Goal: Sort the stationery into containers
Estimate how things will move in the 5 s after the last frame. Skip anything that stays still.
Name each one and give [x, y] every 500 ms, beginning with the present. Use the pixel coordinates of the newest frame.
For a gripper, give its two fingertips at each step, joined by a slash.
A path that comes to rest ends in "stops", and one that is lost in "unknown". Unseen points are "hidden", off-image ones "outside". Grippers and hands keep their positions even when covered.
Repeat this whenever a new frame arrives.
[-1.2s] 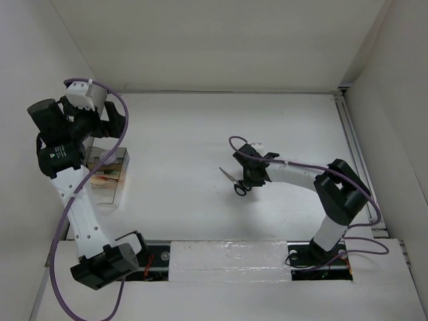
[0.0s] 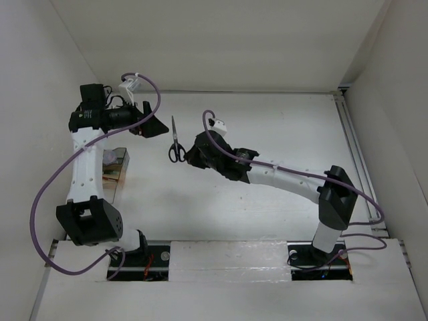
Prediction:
black-handled scissors: [176, 142] [160, 138] [156, 132] [151, 132] [135, 144] hidden hidden hidden hidden hidden hidden
robot's left gripper: [155, 123]/[169, 129] [159, 126]/[166, 129] [162, 129]/[163, 129] [157, 128]/[158, 128] [136, 156]/[136, 157] [111, 170]/[111, 171] [95, 189]/[96, 191] [90, 198]/[90, 200] [89, 194]/[89, 195] [92, 187]/[92, 188] [94, 190]/[94, 191]
robot's right gripper: [186, 156]/[186, 156] [170, 152]/[170, 152] [167, 147]/[167, 147] [161, 149]/[178, 154] [192, 162]/[209, 165] [197, 167]/[215, 170] [200, 172]/[218, 175] [203, 177]/[221, 181] [199, 178]/[217, 182] stops

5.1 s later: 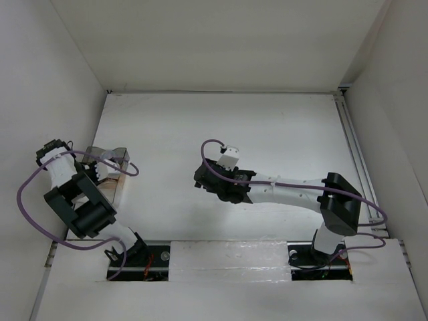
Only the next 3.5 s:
robot's left gripper: [94, 190]/[94, 191] [95, 194]/[96, 195] [95, 191]/[97, 199] [93, 171]/[100, 194] [69, 123]/[95, 141] [61, 125]/[106, 130] [123, 160]/[164, 171] [116, 156]/[154, 165]
robot's right gripper: [200, 178]/[218, 182] [201, 178]/[219, 183] [201, 178]/[220, 183] [201, 178]/[220, 182] [213, 168]/[233, 172] [269, 167]/[292, 173] [281, 175]/[306, 178] [284, 174]/[308, 178]

